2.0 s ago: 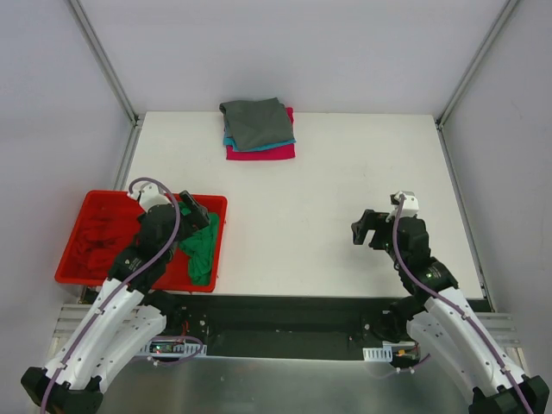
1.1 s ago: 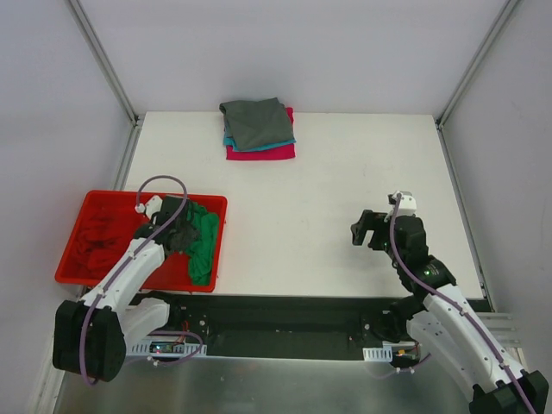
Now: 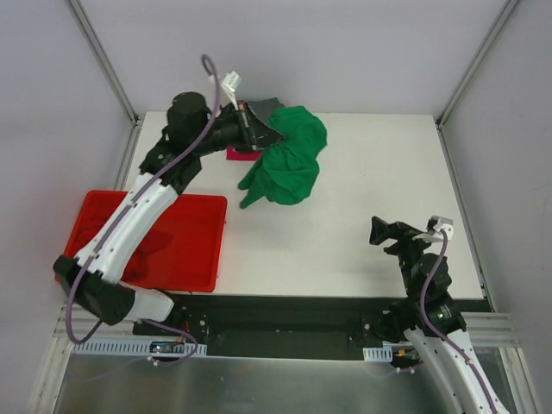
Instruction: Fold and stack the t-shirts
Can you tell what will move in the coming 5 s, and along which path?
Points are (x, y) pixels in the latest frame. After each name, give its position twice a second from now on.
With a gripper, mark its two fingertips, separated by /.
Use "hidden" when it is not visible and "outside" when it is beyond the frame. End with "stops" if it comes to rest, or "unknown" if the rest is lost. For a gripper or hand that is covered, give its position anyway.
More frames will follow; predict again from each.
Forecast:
green t-shirt: (287, 159) (311, 202) (312, 212) (312, 211) (307, 214) (298, 217) (299, 211) (305, 198) (322, 183) (319, 170) (364, 114)
robot's left gripper: (282, 135)/(283, 135) (263, 191)/(289, 187) (262, 233)/(278, 232) (282, 220)/(287, 219) (273, 225)/(273, 225) (264, 229)/(264, 229) (262, 228)/(263, 228) (269, 164)/(269, 163) (247, 94)/(248, 95) (268, 58)/(269, 58) (289, 45)/(290, 45)
robot's right gripper: (375, 217)/(401, 223) (369, 220)/(396, 227) (333, 226)/(358, 226) (331, 227)/(355, 225) (338, 223)/(364, 224) (322, 217)/(339, 214) (320, 209)/(320, 209) (341, 177)/(341, 177) (385, 150)/(385, 150) (389, 97)/(389, 97) (435, 93)/(435, 93)

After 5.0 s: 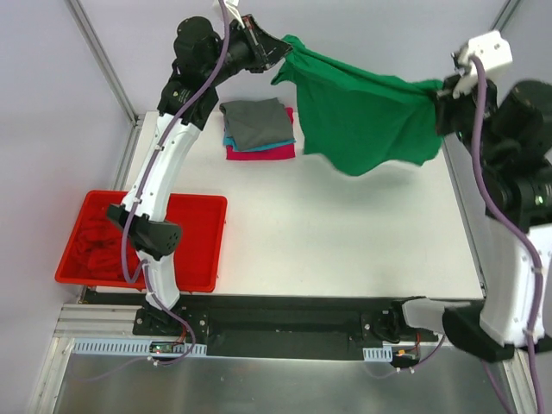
green t-shirt: (364, 114) (352, 199) (352, 206) (352, 214) (326, 213) (315, 222) (316, 225) (321, 226) (322, 236) stops
robot's left gripper: (289, 45)/(290, 45) (244, 180)/(257, 177) (259, 195)/(284, 193) (275, 216)/(300, 213) (244, 192)/(266, 182) (241, 187)/(263, 177) (254, 206)/(279, 200) (257, 206)/(281, 200) (256, 214)/(280, 208) (251, 213)/(277, 208) (245, 161)/(265, 156)
robot's right gripper: (435, 92)/(435, 92) (323, 252)/(333, 247) (323, 227)/(349, 222) (329, 253)/(354, 255) (286, 258)/(308, 256) (268, 250)/(291, 248) (330, 181)/(354, 186) (356, 192)/(377, 204) (368, 214)/(386, 232) (371, 213)/(391, 230) (391, 179)/(416, 190)

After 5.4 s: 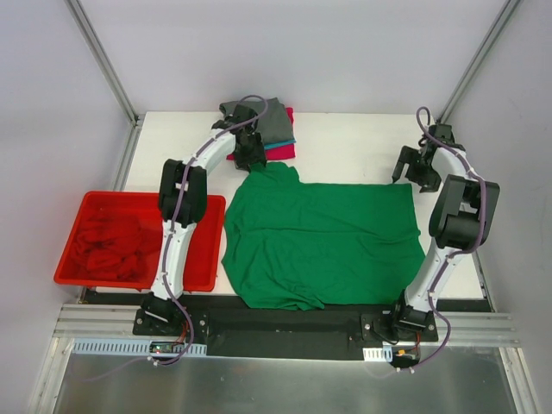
green t-shirt: (319, 239) (319, 239) (319, 239) (319, 238) (320, 234) (322, 221) (323, 223) (324, 225) (325, 230) (325, 234) (325, 237)
robot's left gripper: (251, 169)/(264, 165) (263, 173)/(263, 173) (265, 164)/(266, 164) (265, 164)/(266, 164) (266, 143)/(267, 143) (269, 133)/(269, 133) (270, 161)/(270, 161) (274, 172)/(274, 172) (267, 186)/(267, 186) (260, 189)/(260, 189) (256, 195)/(257, 195)
robot's right gripper: (396, 182)/(421, 190) (397, 183)/(417, 190) (401, 185)/(412, 189) (408, 186)/(410, 187) (408, 182)/(408, 182) (413, 151)/(413, 151) (407, 163)/(407, 163) (406, 172)/(406, 172) (417, 177)/(417, 177) (418, 181)/(418, 181) (421, 182)/(421, 182)

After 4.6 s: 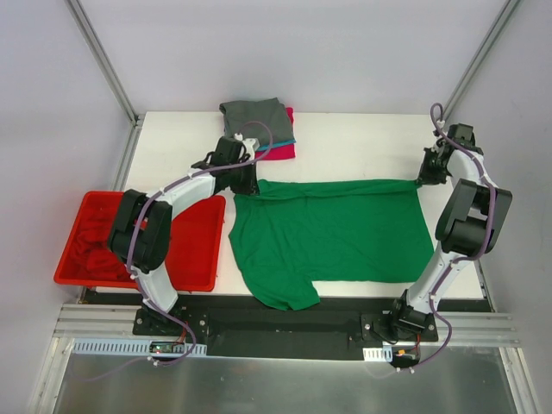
robot's left gripper: (259, 191)/(259, 191) (256, 196)/(256, 196) (256, 210)/(257, 210) (254, 206)/(255, 206) (254, 200)/(255, 200) (250, 216)/(257, 216) (248, 202)/(272, 199) (253, 198)/(275, 190) (254, 202)/(275, 192) stops
robot's right gripper: (419, 183)/(419, 183) (421, 184)/(421, 184) (419, 196)/(419, 196) (421, 196)/(421, 196) (425, 191)/(425, 191) (424, 202)/(429, 204) (360, 183)/(382, 188) (287, 194)/(302, 198) (278, 200)/(294, 204) (272, 221)/(286, 221) (279, 229)/(295, 219)

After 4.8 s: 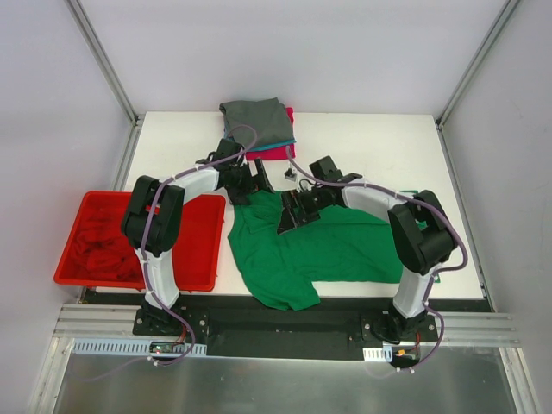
robot's right gripper: (278, 232)/(293, 227) (281, 220)/(297, 211) (283, 218)/(291, 213) (287, 218)/(287, 218) (293, 232)/(293, 232) (300, 239)/(300, 239) (304, 241)/(305, 240) (302, 246)/(314, 236) (265, 256)/(271, 248) (270, 246)/(274, 240) (275, 241)/(276, 240)

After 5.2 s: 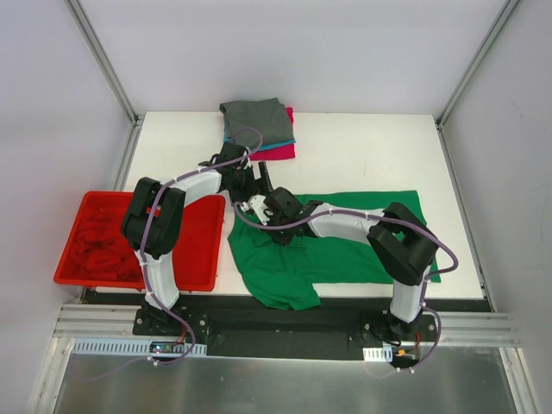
green t-shirt: (327, 243) (327, 243) (327, 243) (327, 243) (327, 242) (324, 235) (321, 226) stops
robot's left gripper: (253, 204)/(276, 196) (252, 204)/(276, 196) (252, 204)/(276, 196) (253, 202)/(277, 194) (265, 202)/(290, 196) (261, 193)/(285, 185) (262, 184)/(285, 176) (263, 174)/(290, 172) (256, 270)/(282, 277) (261, 293)/(276, 298) (267, 292)/(267, 292)
robot's right gripper: (275, 241)/(275, 240) (279, 245)/(279, 245) (278, 259)/(285, 249) (331, 211)/(357, 209) (373, 192)/(398, 201) (387, 189)/(408, 202) (388, 178)/(408, 190) (404, 171)/(429, 184) (403, 223)/(426, 242) (416, 226)/(439, 248) (418, 227)/(438, 251)

